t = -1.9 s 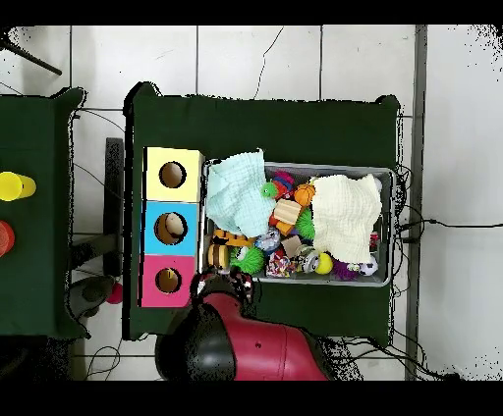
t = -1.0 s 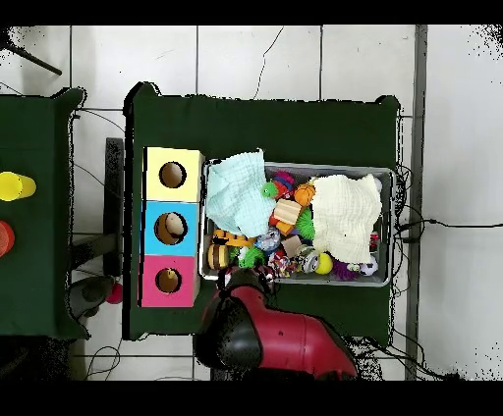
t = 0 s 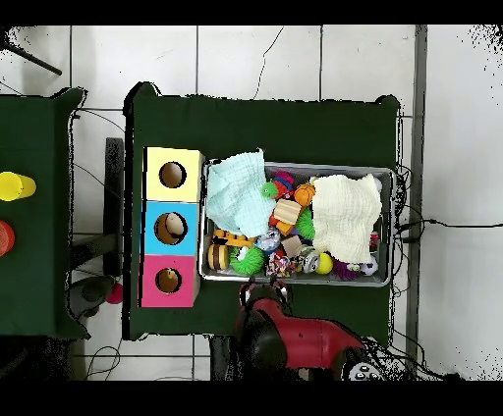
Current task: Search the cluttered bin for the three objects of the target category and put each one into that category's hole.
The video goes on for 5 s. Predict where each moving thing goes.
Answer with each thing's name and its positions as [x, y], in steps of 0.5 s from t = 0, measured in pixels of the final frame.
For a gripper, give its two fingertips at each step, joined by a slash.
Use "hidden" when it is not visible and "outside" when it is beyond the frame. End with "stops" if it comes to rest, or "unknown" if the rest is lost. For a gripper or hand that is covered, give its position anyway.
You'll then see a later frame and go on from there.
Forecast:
gripper: [258, 277]/[273, 275] [251, 292]/[266, 290] [255, 313]/[269, 310] [264, 317]/[278, 313] [269, 315]/[283, 312] [274, 313]/[288, 310] [278, 312]/[292, 309] [275, 310]/[289, 307] [269, 301]/[283, 298] [270, 291]/[284, 288] [271, 288]/[284, 285]

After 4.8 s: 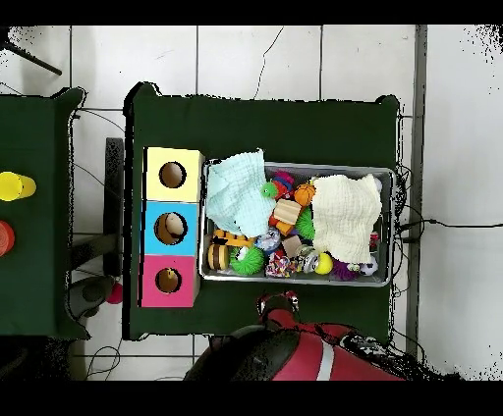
gripper: [271, 288]/[284, 285] [275, 288]/[288, 285] [289, 290]/[304, 288] [291, 275]/[306, 274] [288, 270]/[304, 269] [285, 260]/[301, 260] [283, 253]/[298, 254] [272, 252]/[287, 253] [259, 260]/[274, 262] [257, 277]/[272, 277] [271, 276]/[286, 275]

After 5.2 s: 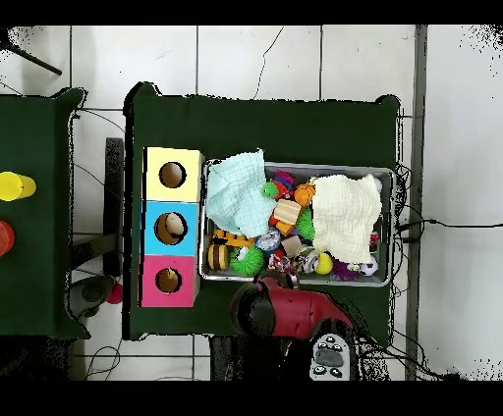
multicolored rope ball: [283, 268] [284, 266] [284, 264] [282, 262] [277, 263] [275, 264] [278, 267] [278, 267] [278, 267] [275, 266] [272, 265]
gripper: [279, 271]/[293, 270] [287, 258]/[301, 256] [299, 257]/[314, 257] [301, 250]/[316, 252] [298, 249]/[312, 252] [293, 250]/[308, 254] [282, 262]/[297, 265] [278, 265]/[294, 268] [273, 264]/[288, 266] [267, 270]/[281, 272] [262, 272]/[276, 274]

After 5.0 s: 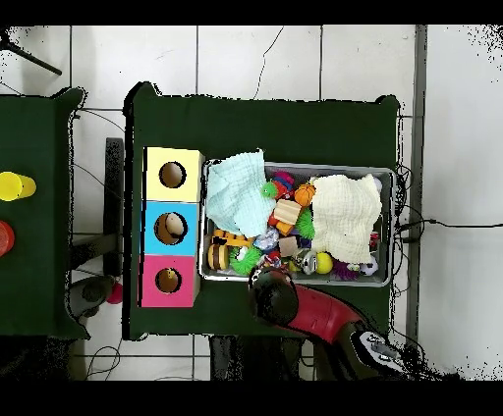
multicolored rope ball: [272, 265] [270, 264] [270, 264] [271, 262] [276, 260] [283, 257] [288, 250] [283, 242] [261, 226] [233, 207] [213, 190]
red plastic bowl: [0, 238] [0, 238] [0, 238] hidden hidden [3, 222] [10, 228] stops
gripper: [261, 272]/[275, 274] [260, 272]/[267, 273] [264, 272]/[264, 272] [267, 269]/[267, 269] [276, 268]/[276, 268] [281, 268]/[281, 268] [284, 258]/[284, 258] [274, 249]/[274, 249] [255, 232]/[255, 232] [225, 216]/[225, 216] [208, 197]/[208, 197]

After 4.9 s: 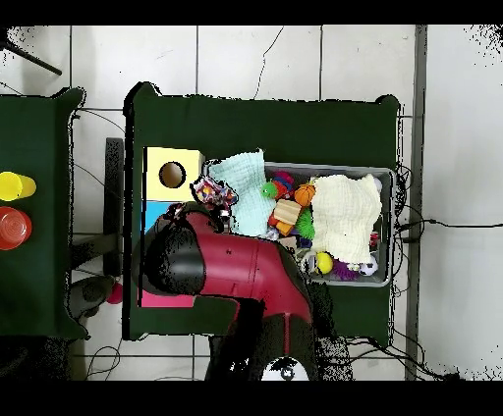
multicolored rope ball: [213, 192] [212, 186] [214, 188] [201, 193] [183, 191] [180, 193] [183, 187] [175, 170] [166, 159] [170, 161] [171, 163]
gripper: [210, 202]/[210, 202] [208, 194]/[208, 194] [211, 198]/[211, 198] [199, 203]/[199, 203] [179, 201]/[179, 201] [176, 202]/[176, 202] [182, 196]/[182, 196] [172, 179]/[172, 179] [163, 167]/[163, 167] stops

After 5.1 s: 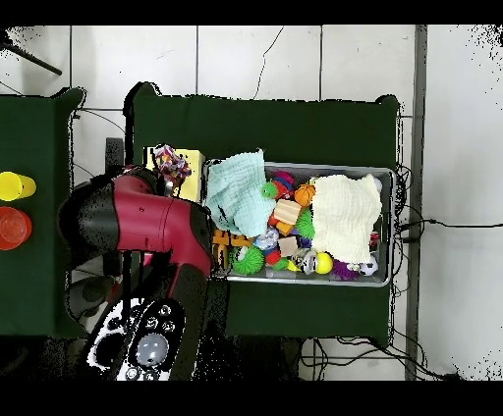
multicolored rope ball: [171, 163] [172, 161] [178, 164] [183, 173] [181, 175] [178, 177] [168, 181] [154, 183] [149, 183] [152, 180] [155, 178]
gripper: [167, 169]/[167, 169] [166, 167]/[166, 167] [173, 169]/[173, 169] [180, 180]/[180, 180] [178, 181]/[178, 181] [174, 186]/[174, 186] [166, 186]/[166, 186] [150, 192]/[150, 192] [146, 190]/[146, 190] [149, 188]/[149, 188] [152, 187]/[152, 187]

